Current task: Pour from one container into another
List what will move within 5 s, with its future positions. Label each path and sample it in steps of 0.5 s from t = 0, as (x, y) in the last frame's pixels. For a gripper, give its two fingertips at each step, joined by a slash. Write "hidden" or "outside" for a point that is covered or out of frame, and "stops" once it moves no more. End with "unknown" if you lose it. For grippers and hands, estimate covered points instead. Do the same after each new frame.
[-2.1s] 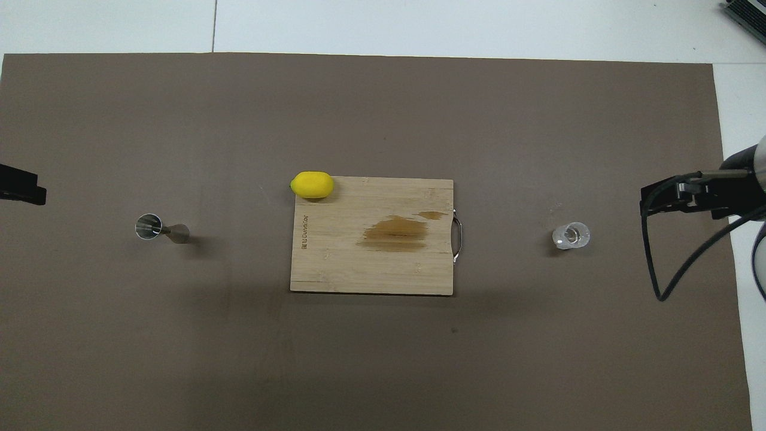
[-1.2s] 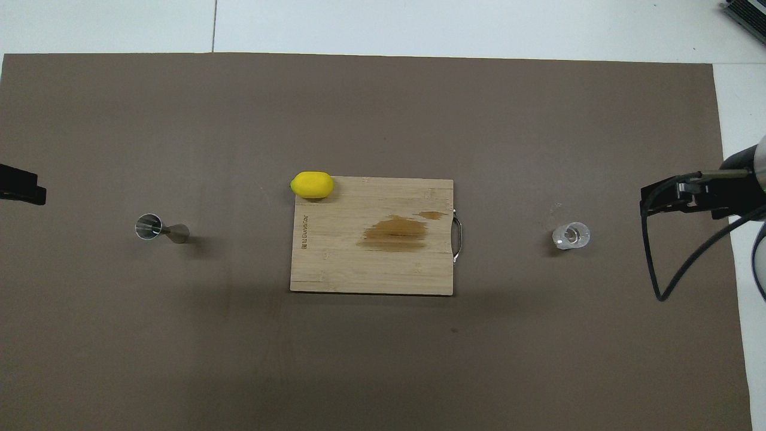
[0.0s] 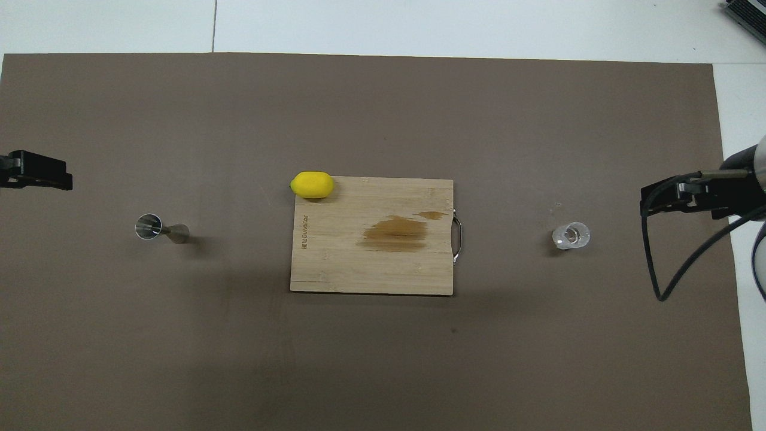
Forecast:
robot's left gripper: (76, 176)/(11, 181) (133, 165)/(77, 170) (191, 165)/(142, 166) (223, 180)/(174, 176) (222, 190)/(172, 187) (195, 186)/(158, 176) (174, 198)/(153, 171) (167, 217)/(162, 177) (154, 238)/(155, 192) (148, 249)/(147, 204) (152, 251)/(151, 205)

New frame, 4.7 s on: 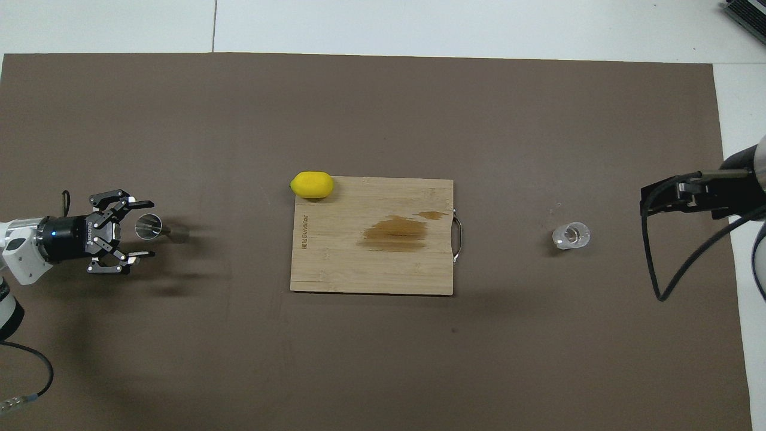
metal jigger: (162, 229) (162, 229) (162, 229) (162, 228) (173, 218) (234, 210) (294, 207) (340, 208) (391, 217) (403, 224) (407, 228)
robot's left gripper: (150, 250)/(150, 205) (154, 254)/(153, 209) (156, 253)/(155, 212) (158, 242)/(157, 218) (171, 223)/(170, 199) (232, 218)/(234, 193) (296, 215)/(298, 191) (346, 216)/(345, 192) (407, 228)/(402, 205) (418, 234)/(412, 212) (415, 238)/(408, 207)
robot's right gripper: (714, 211)/(645, 208) (714, 211)/(645, 208) (714, 211)/(645, 208) (714, 211)/(645, 208) (714, 211)/(645, 208) (714, 211)/(645, 208) (714, 211)/(645, 209) (716, 213)/(648, 211) (682, 216)/(627, 193) (632, 231)/(603, 183) (613, 241)/(596, 196)

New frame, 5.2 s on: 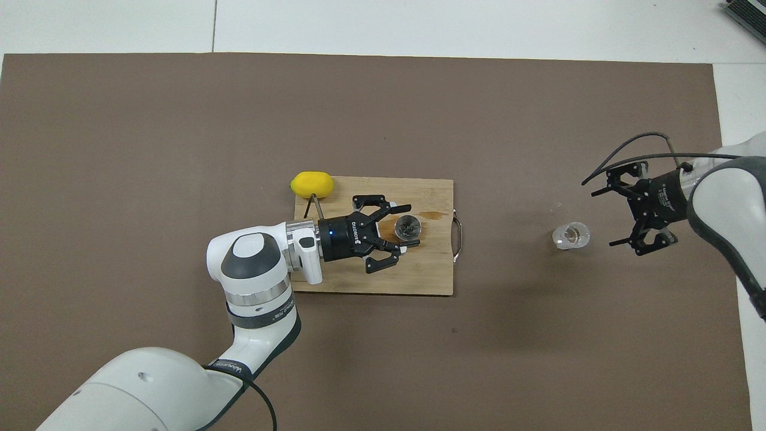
clear shot glass: (571, 236) (571, 236) (571, 236) (571, 236) (563, 228) (531, 218) (475, 210) (446, 208) (439, 209) hidden hidden
robot's left gripper: (412, 246)/(401, 204) (371, 244)/(361, 200) (292, 260)/(291, 214) (185, 264)/(193, 218) (97, 251)/(110, 199) (17, 237)/(33, 178) (47, 218)/(50, 157) (107, 208)/(75, 165) (111, 195)/(56, 187) (89, 187)/(28, 199) (70, 177)/(4, 190)
robot's right gripper: (609, 243)/(593, 200) (609, 251)/(595, 209) (587, 255)/(574, 215) (577, 254)/(565, 218) (572, 241)/(566, 219) (530, 234)/(524, 211) (472, 225)/(469, 200) (447, 221)/(443, 196) (446, 221)/(439, 197) (442, 220)/(431, 197) (440, 219)/(427, 197)

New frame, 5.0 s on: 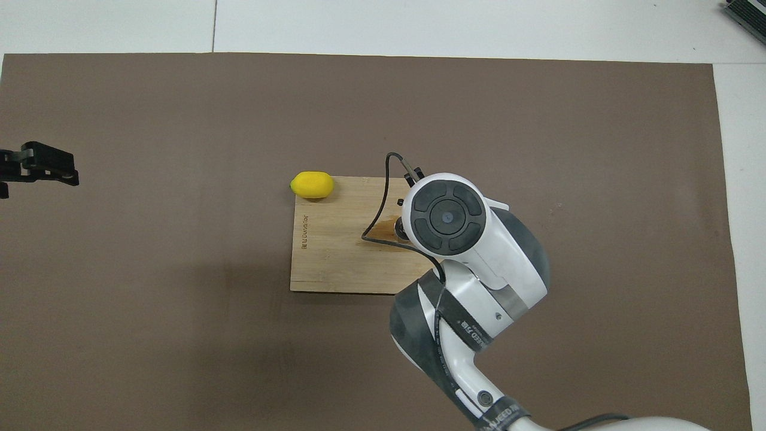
clear shot glass: hidden hidden (436, 207) (434, 206) hidden (414, 220) (420, 216) (458, 197) (532, 197) (575, 214) (581, 221)
robot's left gripper: (70, 177)/(4, 190) (71, 177)/(5, 189) (49, 189)/outside (52, 197)/outside (52, 195)/outside (52, 190)/outside (60, 190)/outside (74, 194)/(10, 204) (76, 194)/(14, 204) (73, 195)/(7, 203) (71, 195)/(6, 204)
robot's right gripper: (441, 219)/(427, 197) (440, 217)/(425, 196) (443, 220)/(426, 201) (442, 221)/(425, 201) (437, 222)/(423, 200) (430, 227)/(418, 203) (429, 227)/(421, 202) (454, 211)/(452, 186) (535, 212)/(534, 188) (571, 226)/(569, 203) (578, 234)/(575, 212)

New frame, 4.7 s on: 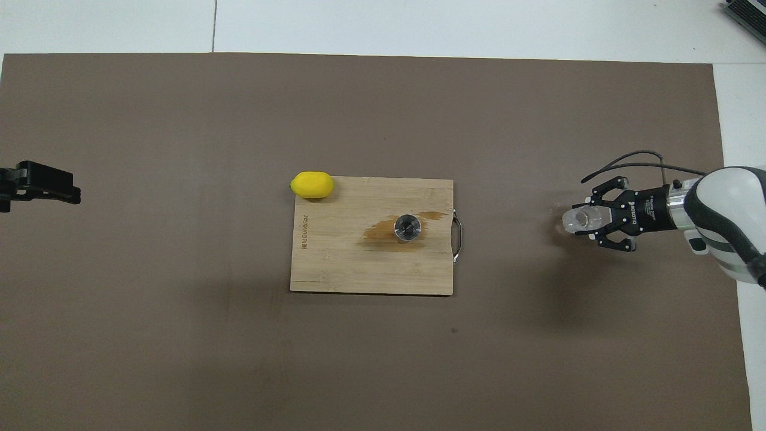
robot's right gripper: (578, 231)/(576, 208) (579, 235)/(576, 209) (599, 230)/(598, 187) (619, 241)/(605, 194) (625, 242)/(575, 221) (681, 191)/(614, 184) (711, 203)/(640, 197) (714, 213)/(642, 211) (693, 209)/(626, 208) (694, 218)/(627, 216) (693, 219)/(626, 217)

